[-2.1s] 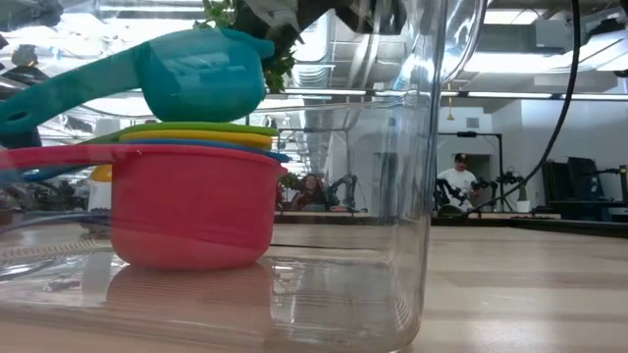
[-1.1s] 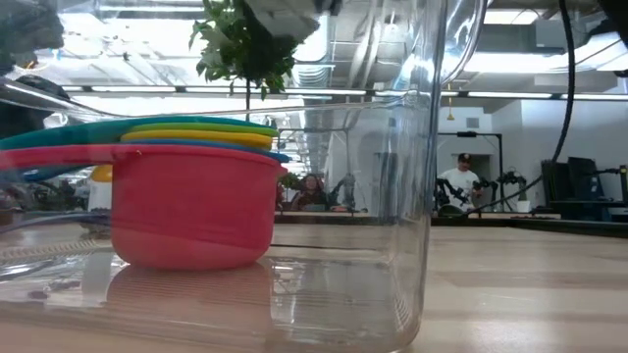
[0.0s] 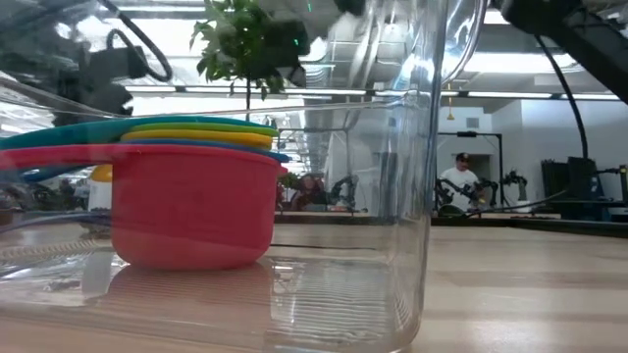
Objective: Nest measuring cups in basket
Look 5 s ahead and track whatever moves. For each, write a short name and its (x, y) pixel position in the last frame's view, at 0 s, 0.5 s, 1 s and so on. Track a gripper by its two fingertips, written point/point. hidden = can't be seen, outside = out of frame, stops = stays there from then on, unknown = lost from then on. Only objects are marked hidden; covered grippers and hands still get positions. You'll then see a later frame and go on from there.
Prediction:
orange measuring cup: hidden hidden hidden hidden hidden (261, 220) (281, 220) (289, 220) stops
robot's left gripper: (142, 167)/(149, 171) (173, 163)/(180, 166) (205, 180)/(205, 180) (224, 180)/(224, 180) (230, 220)/(230, 220) (275, 214)/(275, 214) (318, 178)/(318, 178) (266, 167)/(266, 167) (266, 165)/(266, 165) (267, 164)/(267, 164) (280, 159)/(280, 159)
robot's right gripper: (248, 74)/(250, 80) (366, 81)/(367, 81) (509, 137)/(511, 137) (504, 179)/(504, 178) (469, 173)/(471, 173) (470, 174)/(472, 174) (474, 177)/(475, 177) (469, 176)/(471, 176) (413, 147)/(414, 148) (388, 133)/(389, 134) (387, 138)/(389, 139)

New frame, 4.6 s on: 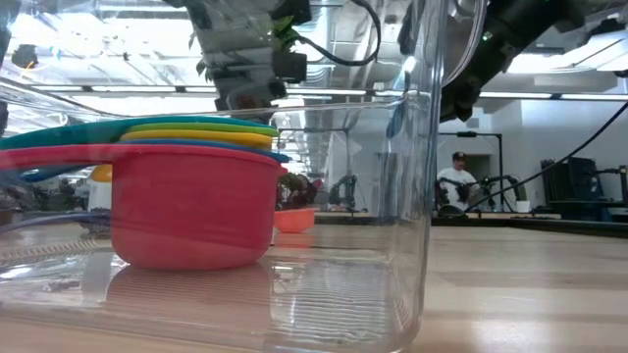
orange measuring cup: (289, 220) (289, 220) (289, 220) (289, 220) (289, 220) (295, 220) (331, 185) (378, 115) hidden (163, 45) (177, 73)
robot's left gripper: (268, 164)/(268, 164) (280, 159)/(280, 159) (230, 153)/(230, 153) (167, 127)/(167, 127) (160, 140)/(160, 140) (161, 141)/(161, 141) (152, 143)/(152, 143) (152, 141)/(152, 141) (156, 141)/(156, 141) (154, 146)/(154, 146) (153, 147)/(153, 147)
robot's right gripper: (388, 134)/(389, 135) (388, 139)/(389, 140) (375, 126)/(377, 127) (315, 106)/(315, 106) (289, 190)/(285, 187) (299, 238)/(297, 229) (343, 228)/(343, 228) (386, 89)/(386, 90) outside (119, 12)/(121, 15) (138, 68)/(141, 71)

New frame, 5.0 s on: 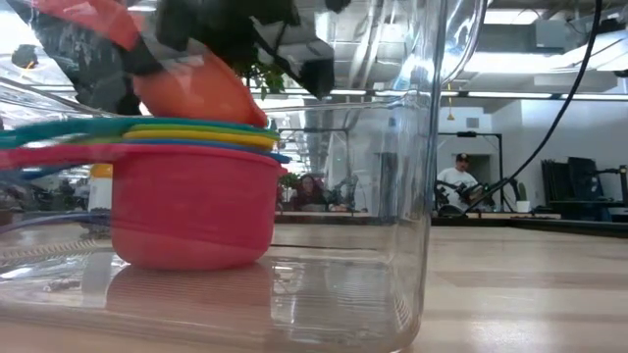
teal measuring cup: (157, 141) (153, 126) (155, 139) stops
orange measuring cup: (177, 73) (180, 84) (161, 127) stops
purple measuring cup: (74, 224) (74, 224) (74, 224) (74, 224) (74, 224) (72, 224) (59, 225) (12, 229) stops
robot's left gripper: (153, 147)/(153, 147) (153, 147)/(153, 147) (153, 147)/(153, 147) (139, 154)/(139, 154) (134, 160)/(134, 160) (133, 163)/(136, 164) (112, 215)/(118, 222) (114, 200)/(120, 206) (19, 146)/(28, 147) outside/(31, 185) (18, 204)/(57, 207)
robot's right gripper: (138, 68)/(141, 71) (160, 94)/(174, 108) (103, 15)/(150, 75) (237, 31)/(248, 55) (408, 145)/(404, 142) (502, 187)/(499, 182) (489, 187)/(491, 185) stops

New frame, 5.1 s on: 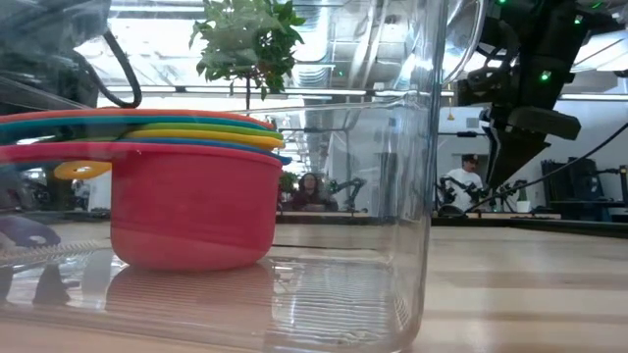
purple measuring cup: (12, 229) (12, 229) (12, 229) (12, 229) (12, 229) (15, 231) (22, 229) (44, 196) (127, 116) (186, 61) (209, 42)
clear plastic bin: (201, 157) (201, 157) (201, 157) (202, 157) (204, 158) (218, 161) stops
robot's left gripper: (17, 204)/(56, 206) (21, 197)/(59, 201) outside/(8, 180) (3, 184)/outside outside (6, 224)/outside outside outside (76, 99)/(76, 99) (209, 47)/(209, 47) (231, 40)/(231, 40)
robot's right gripper: (490, 187)/(487, 183) (513, 206)/(509, 201) (514, 208)/(509, 203) (511, 209)/(508, 204) (500, 206)/(498, 203) stops

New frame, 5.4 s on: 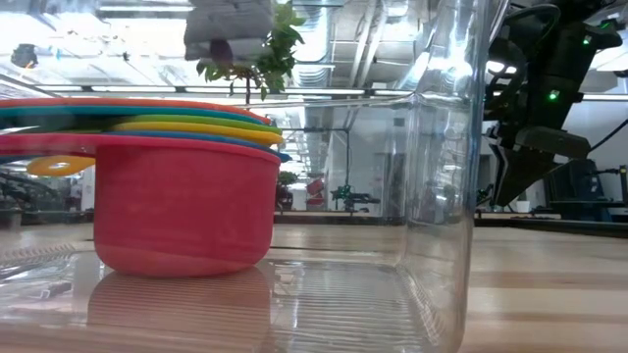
purple measuring cup: (228, 27) (191, 31) (186, 48) (201, 68) (203, 75) (232, 139) (234, 135) stops
robot's left gripper: (246, 39)/(246, 39) (235, 23)/(235, 23) (227, 38)/(227, 38) (238, 53)/(238, 53) (244, 42)/(238, 47) (263, 55)/(258, 59) (311, 24)/(308, 27) outside outside (150, 47)/(150, 47) (126, 110)/(126, 110)
robot's right gripper: (498, 205)/(495, 202) (495, 204)/(492, 201) (482, 200)/(481, 198) (483, 201)/(482, 198) (483, 201)/(482, 198) (483, 201)/(482, 198) (483, 201)/(482, 198) (485, 201)/(481, 197) (366, 72)/(366, 73) (300, 37)/(302, 40) (310, 20)/(303, 30)

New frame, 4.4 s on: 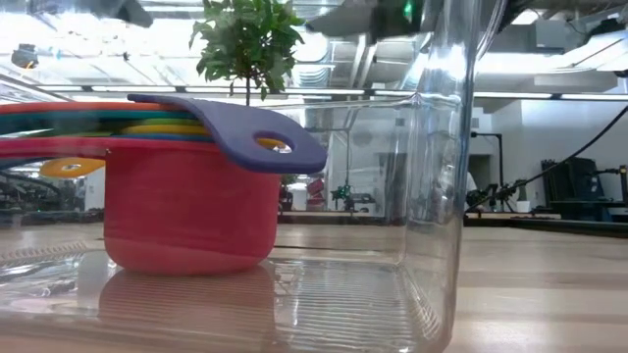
teal measuring cup: (154, 136) (154, 136) (154, 136) (155, 136) (163, 138) (177, 144) (172, 147) (160, 150) (153, 152) stops
orange measuring cup: (158, 123) (158, 123) (158, 123) (159, 123) (167, 125) (180, 132) (175, 136) (163, 140) (155, 142) stops
purple measuring cup: (235, 132) (235, 132) (235, 132) (237, 132) (249, 133) (267, 140) (259, 142) (241, 147) (230, 150) stops
clear plastic bin: (215, 159) (215, 159) (215, 159) (216, 158) (221, 155) (221, 147) (201, 141) (184, 147) (175, 151) stops
red measuring cup: (178, 200) (178, 200) (178, 200) (179, 200) (187, 200) (199, 199) (194, 198) (181, 200) (174, 201) stops
blue measuring cup: (175, 176) (175, 176) (175, 176) (176, 176) (184, 177) (196, 178) (191, 178) (178, 181) (171, 182) stops
yellow measuring cup: (177, 162) (177, 162) (177, 162) (178, 162) (186, 163) (197, 166) (192, 167) (179, 170) (172, 172) stops
green measuring cup: (173, 148) (173, 148) (173, 148) (174, 148) (180, 150) (191, 154) (185, 157) (172, 160) (164, 162) stops
robot's left gripper: (151, 25)/(151, 25) (133, 97)/(133, 97) (111, 121)/(111, 121) (116, 80)/(116, 80) (81, 71)/(81, 71) (101, 115)/(101, 115) (86, 122)/(86, 122) (105, 59)/(105, 59) (65, 29)/(65, 29) (61, 24)/(61, 24) (62, 30)/(62, 30)
robot's right gripper: (306, 19)/(309, 21) (298, 16)/(291, 24) (347, 30)/(339, 47) (349, 78)/(340, 97) (336, 87)/(327, 104) (315, 110)/(310, 121) (300, 109)/(297, 119) (277, 55)/(274, 68) (295, 19)/(286, 32) (232, 73)/(226, 79) (267, 81)/(259, 91)

